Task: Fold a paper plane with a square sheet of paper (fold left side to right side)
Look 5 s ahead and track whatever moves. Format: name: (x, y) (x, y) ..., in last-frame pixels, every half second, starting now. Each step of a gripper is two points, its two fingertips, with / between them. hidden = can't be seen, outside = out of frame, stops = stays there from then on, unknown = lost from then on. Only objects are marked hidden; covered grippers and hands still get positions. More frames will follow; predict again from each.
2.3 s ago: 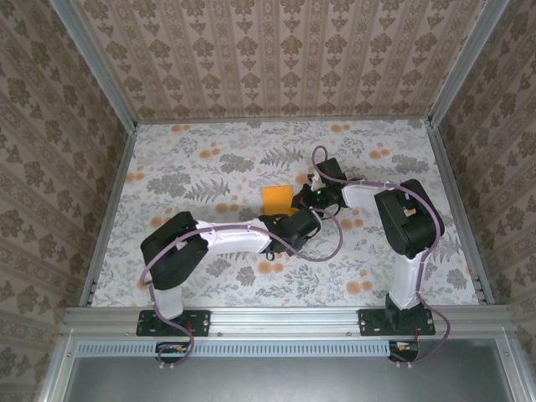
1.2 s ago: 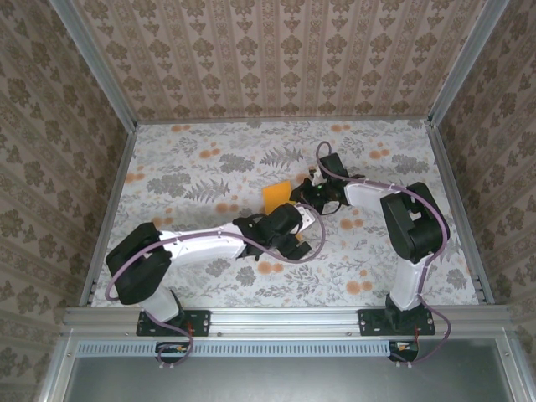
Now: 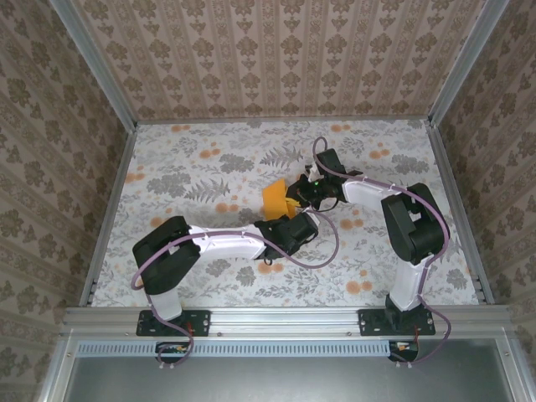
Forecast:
robot's left gripper: (286, 224)/(294, 235) (289, 229)/(289, 229) (285, 224)/(285, 224) (273, 221)/(274, 221) (270, 219)/(270, 219) stops
robot's right gripper: (285, 199)/(287, 200) (284, 200)/(286, 201) (285, 187)/(295, 193) (304, 201)/(310, 204) (294, 234)/(294, 234) stops

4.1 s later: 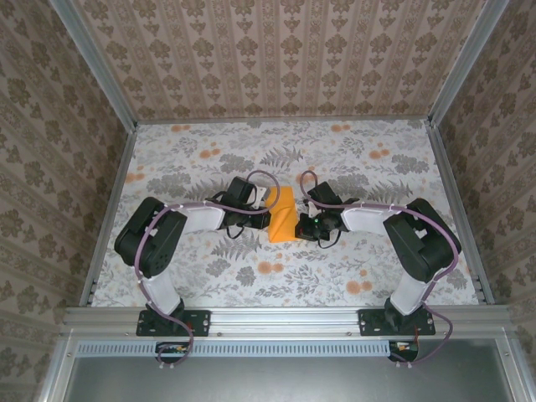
robot's left gripper: (268, 220)/(268, 220) (269, 219)/(269, 219) (269, 219)/(269, 219) (270, 220)/(270, 220) (270, 220)/(270, 220) (270, 220)/(270, 220) (269, 217)/(272, 218) (274, 226)/(276, 226) (278, 239)/(279, 239) stops
robot's right gripper: (297, 236)/(297, 236) (297, 236)/(297, 236) (296, 235)/(296, 235) (285, 214)/(286, 214) (279, 215)/(279, 215) (283, 220)/(283, 220) stops

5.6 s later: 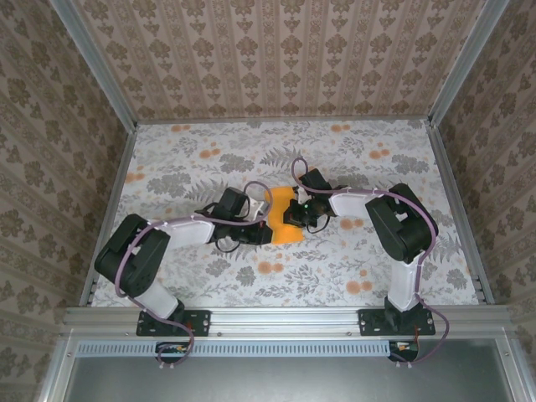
robot's left gripper: (273, 239)/(273, 239) (274, 238)/(275, 238) (275, 240)/(275, 240) (274, 240)/(274, 240) (274, 240)/(274, 240) (274, 240)/(274, 240) (274, 240)/(274, 240) (274, 240)/(274, 240) (273, 240)/(273, 240) (273, 237)/(274, 237) (282, 233)/(282, 233)
robot's right gripper: (285, 223)/(285, 223) (285, 223)/(285, 223) (286, 220)/(286, 220) (282, 230)/(282, 230) (282, 230)/(282, 230) (286, 228)/(286, 228) (293, 219)/(293, 219) (306, 205)/(306, 205) (287, 218)/(287, 218) (288, 222)/(288, 222) (288, 222)/(288, 222)

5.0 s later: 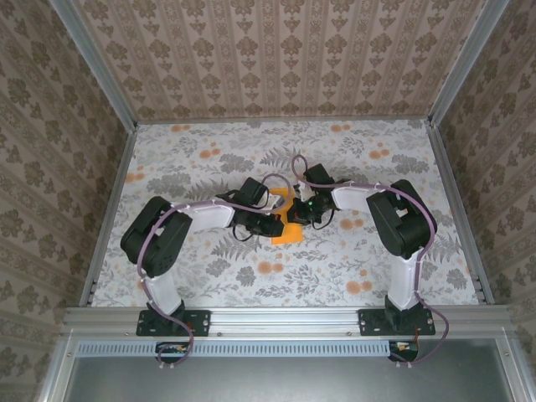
orange paper sheet: (285, 216) (285, 216) (286, 216) (285, 216) (285, 216) (284, 215) (283, 213) (282, 189) (280, 167) (277, 167) (275, 167)
robot's left gripper: (282, 233)/(282, 233) (280, 236)/(280, 236) (271, 245)/(271, 245) (260, 228)/(267, 228) (272, 217)/(278, 217) (273, 214)/(273, 214) (270, 215)/(271, 215) (243, 193)/(262, 192) (259, 180)/(270, 180) (270, 176)/(274, 177) (270, 179)/(270, 179)
robot's right gripper: (288, 222)/(288, 222) (289, 223)/(289, 223) (289, 224)/(290, 224) (290, 212)/(298, 214) (301, 213)/(316, 217) (294, 212)/(308, 218) (283, 213)/(288, 215) (289, 190)/(289, 190) (280, 170)/(280, 170) (279, 170)/(279, 170) (286, 169)/(289, 170)

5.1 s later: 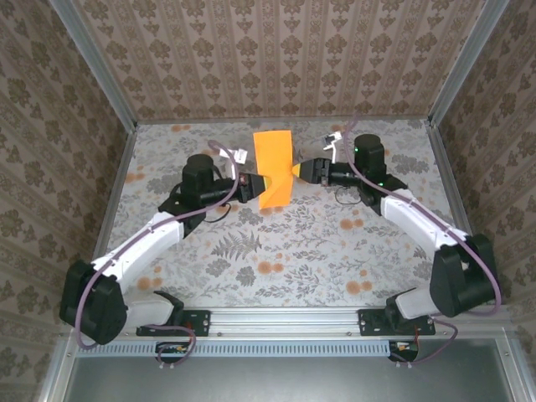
orange paper sheet: (275, 168) (277, 188) (276, 207) (279, 214) (279, 215) stops
robot's left gripper: (270, 181)/(270, 181) (269, 204)/(269, 204) (270, 216)/(270, 216) (279, 218)/(285, 220) (275, 209)/(293, 207) (254, 217)/(269, 211) (255, 221)/(270, 215) (260, 222)/(273, 216) (268, 219)/(270, 218) stops
robot's right gripper: (293, 169)/(299, 170) (354, 184)/(386, 191) (380, 189)/(412, 203) (376, 191)/(408, 204) (341, 196)/(364, 200) (291, 206)/(308, 208) (277, 195)/(292, 197) (278, 196)/(293, 198) (278, 196)/(293, 198) (287, 202)/(308, 197) (273, 257)/(289, 237)

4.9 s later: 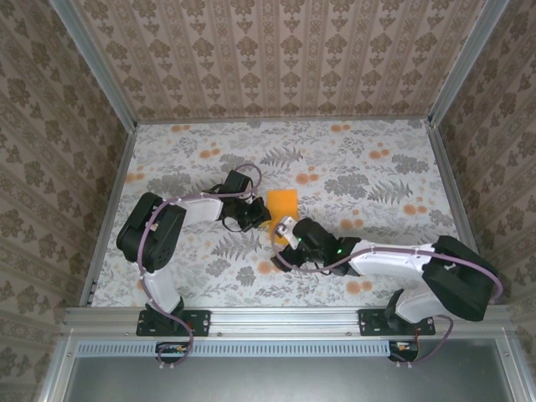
robot's left gripper: (270, 221)/(270, 221) (271, 222)/(271, 222) (259, 218)/(266, 214) (275, 196)/(276, 195) (283, 208)/(283, 207) stops
robot's right gripper: (275, 254)/(292, 235) (267, 245)/(275, 234) (270, 241)/(271, 241) (270, 238)/(270, 238) (274, 234)/(274, 234) (284, 224)/(284, 224) (288, 220)/(288, 220) stops

